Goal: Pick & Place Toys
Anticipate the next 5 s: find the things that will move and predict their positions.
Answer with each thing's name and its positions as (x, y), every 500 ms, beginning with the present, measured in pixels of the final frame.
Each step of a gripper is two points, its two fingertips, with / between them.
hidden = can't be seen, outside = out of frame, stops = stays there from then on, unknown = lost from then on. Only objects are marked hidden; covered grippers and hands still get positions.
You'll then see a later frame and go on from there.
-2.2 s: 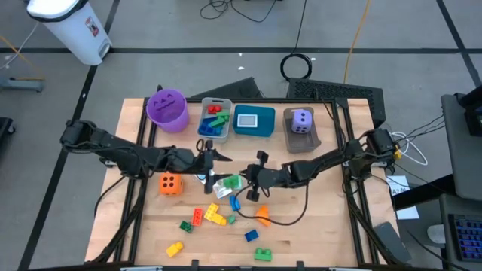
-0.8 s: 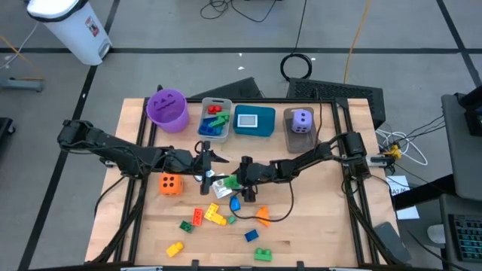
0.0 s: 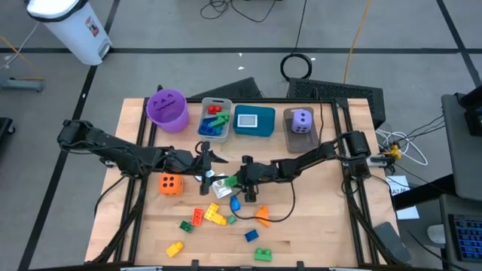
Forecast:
green toy brick: (232, 181) (230, 181) (230, 178) (230, 176) (229, 173) (229, 170) (225, 153) (219, 124) (218, 109) (219, 109) (213, 112)
robot's left gripper: (229, 162)/(229, 176) (229, 168)/(228, 182) (229, 169)/(229, 183) (231, 167)/(230, 181) (230, 166)/(230, 180) (230, 168)/(230, 178) (225, 152)/(226, 161) (215, 115)/(218, 122) (214, 105)/(218, 111) (216, 104)/(221, 111) (212, 102)/(217, 110)
robot's right gripper: (232, 186)/(231, 178) (230, 186)/(229, 177) (228, 180)/(228, 171) (229, 180)/(229, 171) (229, 180)/(228, 171) (229, 182)/(229, 170) (246, 176)/(246, 162) (255, 182)/(256, 169) (255, 181)/(256, 168) (259, 199)/(257, 185) (260, 203)/(259, 189)

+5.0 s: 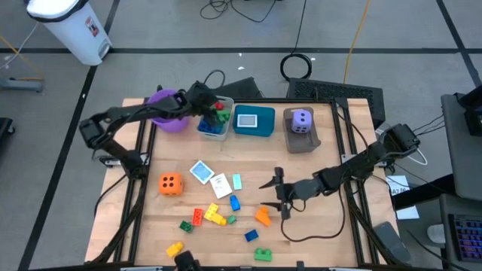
robot's left gripper: (212, 102)/(217, 110) (213, 110)/(218, 119) (199, 145)/(201, 154) (179, 163)/(181, 173) (168, 173)/(170, 183) (166, 172)/(168, 182) (161, 168)/(165, 185) (161, 169)/(165, 189) (158, 168)/(165, 186) (164, 177)/(169, 193) (167, 175)/(170, 190)

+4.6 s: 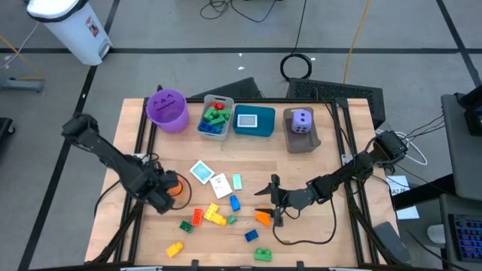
orange foam die: (172, 184) (174, 179) (175, 174) (177, 171) (183, 166) (200, 157) (230, 156) (259, 163) (272, 162) (274, 150) (275, 146)
robot's left gripper: (164, 178)/(168, 194) (168, 174)/(172, 188) (172, 170)/(176, 182) (173, 169)/(177, 179) (174, 163)/(178, 174) (190, 151)/(194, 160) (224, 151)/(226, 160) (256, 160)/(256, 168) (265, 158)/(265, 166) (265, 143)/(266, 150) (266, 138)/(266, 144)
robot's right gripper: (255, 210)/(254, 196) (255, 209)/(254, 196) (255, 209)/(255, 196) (255, 209)/(254, 195) (255, 209)/(254, 195) (255, 201)/(256, 188) (260, 192)/(261, 178) (274, 184)/(276, 169) (276, 183)/(276, 169) (278, 174)/(281, 160) (279, 162)/(285, 145)

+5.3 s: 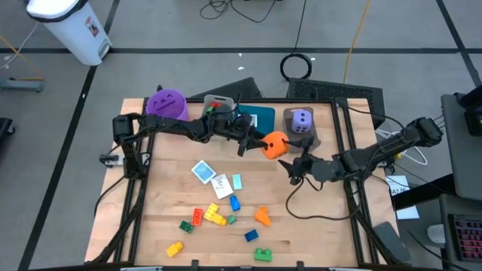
orange foam die: (276, 145) (274, 146) (274, 146) (274, 145) (278, 140) (291, 133) (302, 129) (304, 131) (304, 133) (303, 135) (302, 138)
robot's left gripper: (268, 139)/(267, 144) (267, 141)/(266, 147) (267, 141)/(266, 147) (268, 139)/(266, 149) (267, 132)/(265, 143) (261, 117)/(260, 130) (258, 121)/(257, 135) stops
robot's right gripper: (278, 160)/(283, 142) (276, 157)/(280, 139) (276, 153)/(279, 141) (277, 150)/(280, 140) (280, 146)/(283, 137) (293, 139)/(296, 131) (304, 134)/(308, 127) (305, 137)/(307, 129) (304, 139)/(306, 132) stops

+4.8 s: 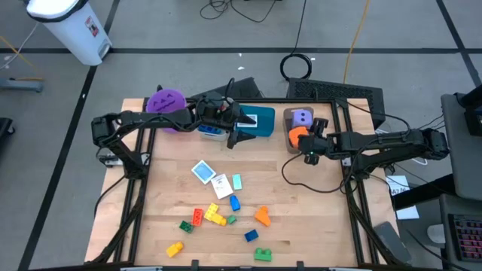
robot's left gripper: (255, 123)/(255, 137) (246, 114)/(246, 129) (225, 121)/(224, 137) (230, 140)/(228, 158) (235, 170)/(229, 188) (232, 187)/(231, 205) (231, 175)/(231, 191) (230, 182)/(228, 199) (209, 199)/(210, 216) (197, 207)/(206, 219) (191, 212)/(201, 223)
robot's right gripper: (304, 141)/(306, 130) (293, 134)/(297, 123) (277, 147)/(280, 136) (262, 164)/(263, 152) (254, 187)/(253, 175) (250, 192)/(248, 180) (250, 192)/(248, 181) (249, 190)/(247, 180) (251, 193)/(250, 183) (248, 195)/(247, 184) (247, 198)/(246, 187)

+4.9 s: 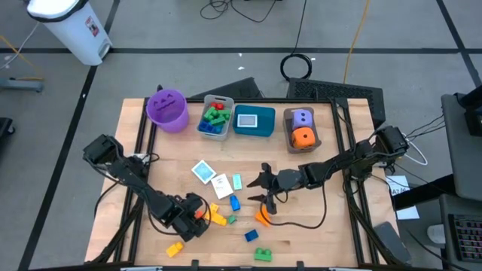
red toy brick: (197, 217) (197, 215) (200, 188) (203, 161) (207, 149) (208, 148) (208, 149) (208, 150) (210, 150) (211, 151) (216, 134)
robot's left gripper: (192, 212)/(203, 222) (186, 206)/(195, 218) (189, 204)/(192, 210) (197, 167)/(200, 172) (206, 128)/(207, 129) (203, 136)/(205, 140) (204, 145)/(206, 158) (209, 144)/(209, 157) (209, 144)/(210, 156) (208, 151)/(208, 157) (217, 134)/(218, 141)

